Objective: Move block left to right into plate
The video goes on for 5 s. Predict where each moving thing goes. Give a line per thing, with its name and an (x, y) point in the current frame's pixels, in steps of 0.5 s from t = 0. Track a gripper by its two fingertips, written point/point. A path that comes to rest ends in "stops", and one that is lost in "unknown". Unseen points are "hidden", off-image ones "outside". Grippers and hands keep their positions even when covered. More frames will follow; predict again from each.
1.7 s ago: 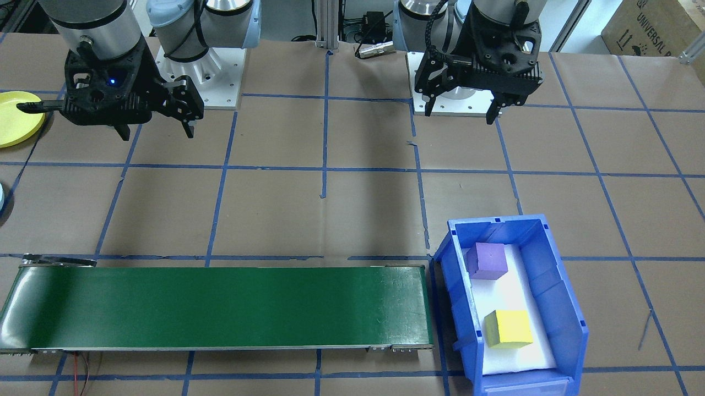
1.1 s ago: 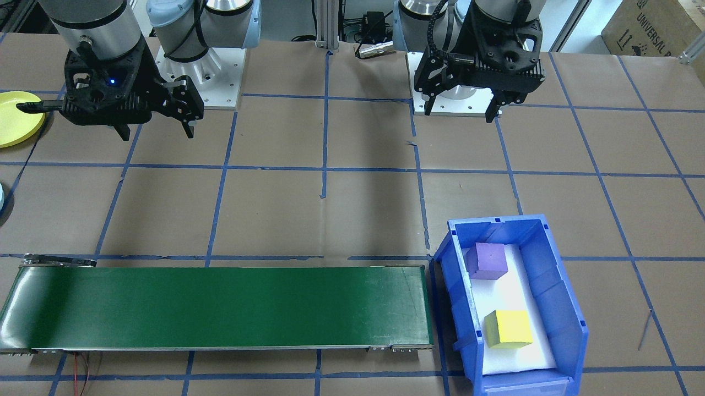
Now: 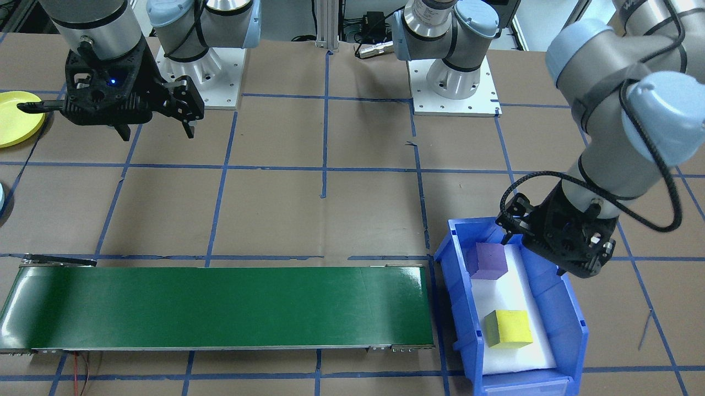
yellow cube: (509, 328) (509, 328) (509, 328) (509, 328) (509, 316) (508, 305) (464, 300) (419, 296) (392, 295) (378, 297) (361, 297)
right gripper: (503, 244)/(560, 275) (502, 266)/(547, 299) (500, 288)/(533, 323) (498, 311)/(520, 347) (502, 300)/(523, 336) (505, 288)/(524, 323) (460, 285)/(477, 319) (415, 283)/(431, 315) (391, 281)/(411, 316) (406, 276)/(434, 313) (446, 264)/(483, 300)

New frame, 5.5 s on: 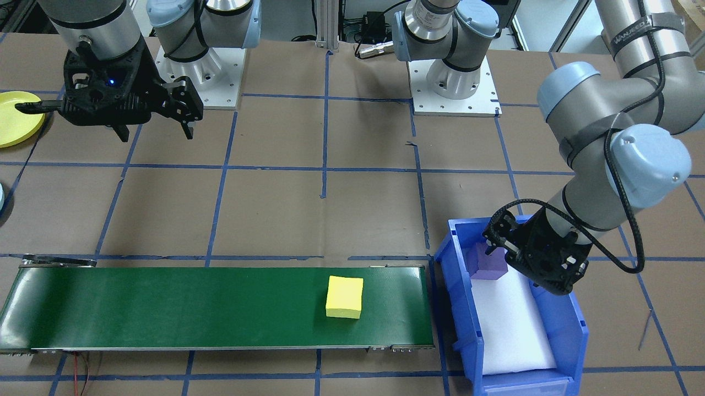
yellow cube: (344, 297) (325, 297) (307, 297) (288, 297) (270, 298) (253, 298) (237, 298) (221, 298) (199, 298) (180, 298) (161, 299)
purple cube: (487, 261) (487, 261) (487, 261) (488, 261) (490, 262) (479, 267) (460, 277) (442, 287) (412, 295) (391, 298) (374, 299)
left gripper: (125, 141)/(191, 139) (125, 141)/(191, 139) (125, 141)/(191, 139) (125, 141)/(191, 139) (125, 141)/(191, 139) (125, 141)/(190, 139) (125, 141)/(190, 139) (125, 141)/(190, 139) (124, 141)/(189, 139) (87, 179)/(138, 175) (38, 231)/(66, 226)
right gripper: (487, 253)/(534, 286) (479, 254)/(521, 283) (472, 254)/(508, 279) (472, 255)/(506, 279) (474, 257)/(507, 279) (462, 263)/(498, 285) (441, 273)/(480, 293) (420, 283)/(462, 302) (390, 292)/(433, 309) (385, 254)/(433, 270) (390, 197)/(445, 214)

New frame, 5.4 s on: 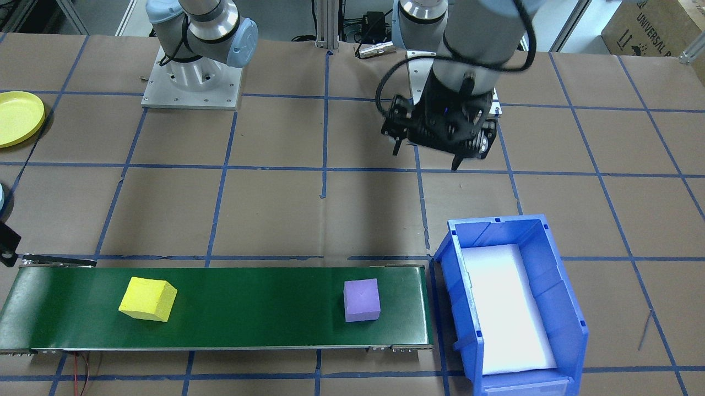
yellow cube: (148, 299) (129, 299) (110, 300) (91, 300) (80, 300) hidden hidden hidden (0, 106) (1, 110) (1, 112)
purple cube: (361, 299) (343, 300) (325, 300) (306, 300) (288, 300) (270, 300) (252, 300) (234, 300) (216, 300) (198, 300) (180, 300)
left gripper: (0, 271)/(12, 264) (14, 299)/(38, 299) (33, 303)/(63, 303) (52, 306)/(89, 304) (64, 307)/(104, 305) outside outside outside outside outside outside
right gripper: (394, 154)/(454, 171) (416, 112)/(477, 124) (423, 109)/(484, 120) (428, 110)/(489, 122) (431, 111)/(493, 123) (431, 109)/(493, 121) stops

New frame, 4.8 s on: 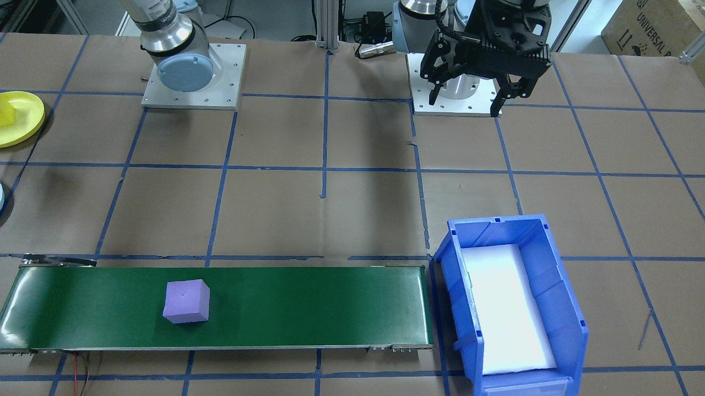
purple cube: (186, 300) (168, 300) (150, 300) (132, 300) (113, 301) (96, 302) (79, 303) hidden hidden hidden hidden
left gripper: outside outside outside (13, 277)/(64, 273) (40, 294)/(90, 289) (49, 303)/(100, 297) (45, 307)/(98, 299) outside outside outside outside

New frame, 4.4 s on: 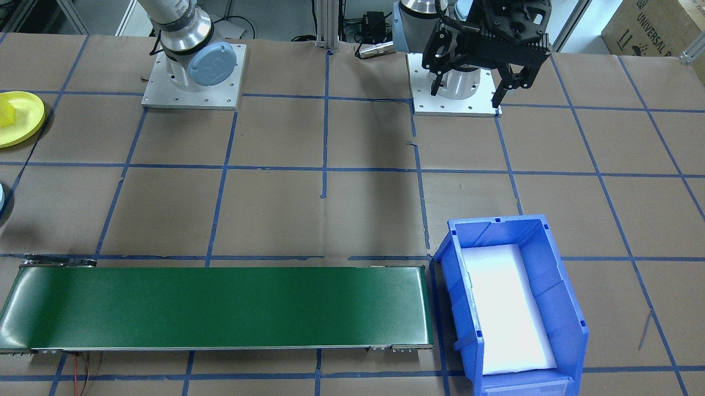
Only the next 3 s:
left gripper: outside outside outside outside outside (70, 142)/(133, 144) (124, 142)/(186, 142)

